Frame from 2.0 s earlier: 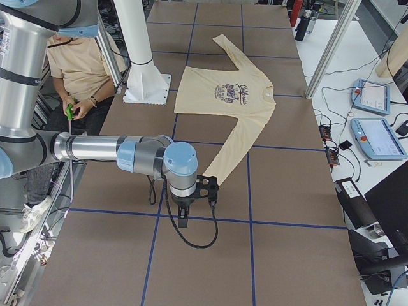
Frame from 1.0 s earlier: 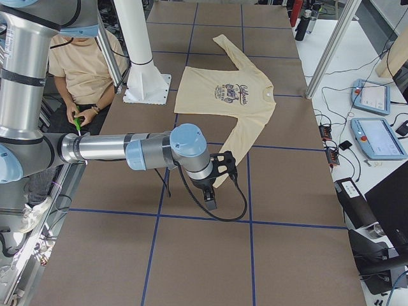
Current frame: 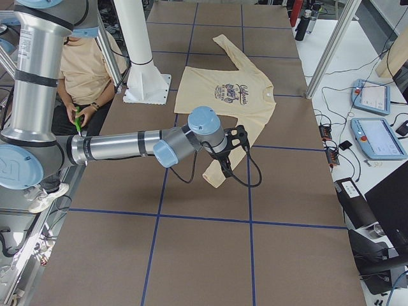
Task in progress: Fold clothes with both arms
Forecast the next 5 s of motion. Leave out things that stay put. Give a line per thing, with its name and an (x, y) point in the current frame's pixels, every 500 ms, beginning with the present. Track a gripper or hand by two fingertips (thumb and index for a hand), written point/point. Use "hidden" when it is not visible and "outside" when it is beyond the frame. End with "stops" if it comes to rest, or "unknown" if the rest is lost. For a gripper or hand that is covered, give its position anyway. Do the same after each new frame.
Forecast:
robot's right gripper: (225, 153)/(230, 173) (225, 159)/(228, 177) (222, 172)/(225, 189) (219, 175)/(222, 189) (217, 178)/(219, 189) (215, 181)/(216, 189) (215, 184)/(216, 186) (217, 183)/(217, 183) (217, 183)/(217, 184) (217, 181)/(218, 189) (217, 182)/(218, 189)

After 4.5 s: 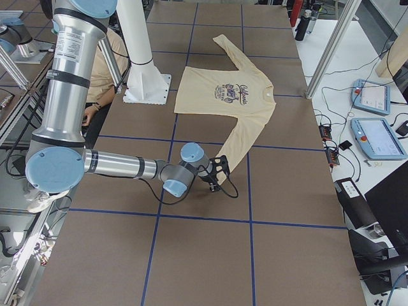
pale yellow long-sleeved shirt: (231, 101) (231, 101) (231, 101) (230, 100) (230, 97) (229, 94) (228, 91) stops
robot's right gripper: (217, 181)/(218, 189) (217, 182)/(218, 189) (218, 184)/(218, 185) (223, 174)/(223, 174) (240, 135)/(240, 135) (254, 88)/(254, 88) (257, 65)/(257, 65) (250, 59)/(250, 59) (247, 57)/(247, 58) (249, 51)/(249, 58) (256, 50)/(255, 59)

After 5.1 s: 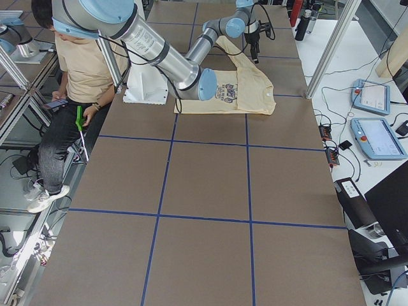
hand on the left: (59, 99)/(52, 102) (60, 99)/(53, 102) (60, 99)/(53, 103) (58, 100)/(52, 103) (56, 102)/(50, 105) (54, 104)/(47, 106) (52, 104)/(44, 107) (49, 105)/(41, 107) (49, 105)/(41, 107) (51, 104)/(44, 107) (54, 104)/(47, 106)
robot's left gripper: outside (241, 3)/(236, 9) (237, 17)/(233, 22) (232, 23)/(228, 29) (227, 30)/(225, 35) (224, 35)/(222, 38) (224, 35)/(222, 38) (224, 36)/(222, 38) (224, 36)/(224, 36) (227, 34)/(227, 34) (240, 39)/(240, 39)
robot's right gripper: (257, 53)/(256, 63) (250, 82)/(252, 93) (239, 107)/(243, 120) (234, 122)/(240, 138) stops

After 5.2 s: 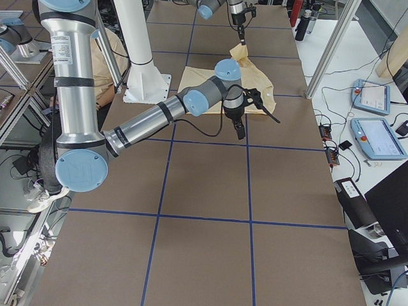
hand on the left: (55, 103)/(49, 106) (55, 103)/(49, 106) (55, 103)/(49, 106) (55, 103)/(49, 106) (56, 103)/(50, 106) (59, 104)/(50, 107) (58, 103)/(48, 108) (54, 102)/(45, 107) (57, 99)/(50, 104) (61, 97)/(56, 101) (70, 93)/(67, 96)
robot's left gripper: (243, 45)/(243, 46) (253, 61)/(254, 61) (256, 76)/(256, 76) (253, 87)/(253, 87) (251, 91)/(254, 94) (243, 77)/(246, 82) (226, 50)/(225, 55) (213, 50)/(211, 55) (197, 58)/(195, 64) (192, 63)/(191, 68) (191, 65)/(189, 69)
robot's right gripper: (235, 123)/(241, 138) (235, 124)/(241, 140) (235, 124)/(241, 140) (236, 124)/(242, 140) (236, 124)/(242, 140) (237, 111)/(241, 127) (223, 90)/(223, 105) (200, 86)/(199, 99) (194, 88)/(192, 101) stops

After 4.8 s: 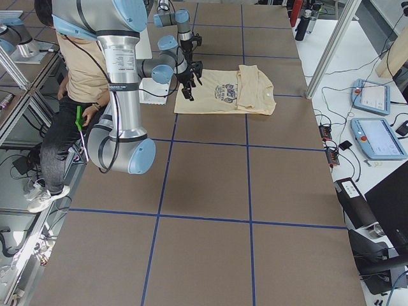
green-handled reacher stick: (82, 130) (82, 131) (82, 131) (82, 131) (82, 131) (81, 134) (79, 139) (77, 144) stops
hand on the left: (63, 95)/(59, 99) (81, 89)/(80, 90) (99, 82)/(102, 81) (89, 87)/(92, 87) (70, 95)/(71, 99) (62, 103)/(62, 108) (68, 109)/(65, 115) (73, 115)/(69, 121) (76, 119)/(71, 126) (73, 119)/(70, 126) (71, 119)/(70, 125)
hand on the right: (82, 117)/(84, 126) (71, 107)/(73, 115) (60, 98)/(62, 105) (58, 99)/(60, 107) (59, 105)/(62, 112) (63, 110)/(65, 117) (68, 113)/(70, 121) (74, 117)/(75, 124) (77, 119)/(79, 127) (75, 119)/(79, 129) (74, 118)/(79, 130)
robot's right gripper: (194, 88)/(192, 100) (194, 88)/(192, 100) (194, 88)/(193, 100) (194, 88)/(192, 100) (192, 91)/(190, 103) (185, 99)/(183, 110) (179, 106)/(178, 112) (178, 108)/(177, 113) (177, 109)/(176, 114) stops

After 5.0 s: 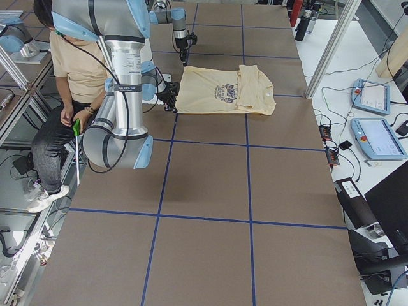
pale yellow long-sleeved shirt: (225, 91) (223, 89) (222, 87) (205, 84) (207, 88) (214, 90) (221, 90) stops
green-handled reacher stick: (77, 148) (58, 139) (38, 131) (39, 130) (45, 130) (52, 128) (59, 126) stops
hand on the left: (71, 119)/(69, 126) (70, 118)/(70, 123) (68, 117)/(71, 121) (66, 116)/(69, 121) (67, 115)/(70, 120) (72, 114)/(73, 120) (78, 113)/(77, 121) (71, 104)/(68, 110) (65, 95)/(61, 100) (66, 89)/(62, 93) (67, 83)/(64, 87)
hand on the right: (74, 119)/(80, 131) (74, 109)/(76, 119) (73, 98)/(73, 107) (77, 100)/(78, 107) (84, 102)/(88, 107) (95, 102)/(99, 107) (107, 101)/(108, 107) (105, 102)/(107, 109) (102, 104)/(105, 110) (94, 104)/(97, 111) (86, 103)/(89, 112)
robot's left gripper: (185, 67)/(185, 67) (185, 66)/(185, 66) (178, 53)/(178, 53) (169, 42)/(169, 42) (179, 48)/(179, 48) (204, 49)/(204, 49) (222, 49)/(222, 49) (231, 58)/(231, 58) (235, 66)/(235, 66) (236, 64)/(236, 64) (238, 62)/(238, 62)
robot's right gripper: (176, 112)/(176, 113) (178, 106)/(178, 106) (176, 92)/(176, 92) (159, 78)/(159, 78) (178, 81)/(178, 81) (207, 83)/(207, 83) (228, 90)/(228, 90) (238, 96)/(238, 96) (241, 104)/(241, 104) stops

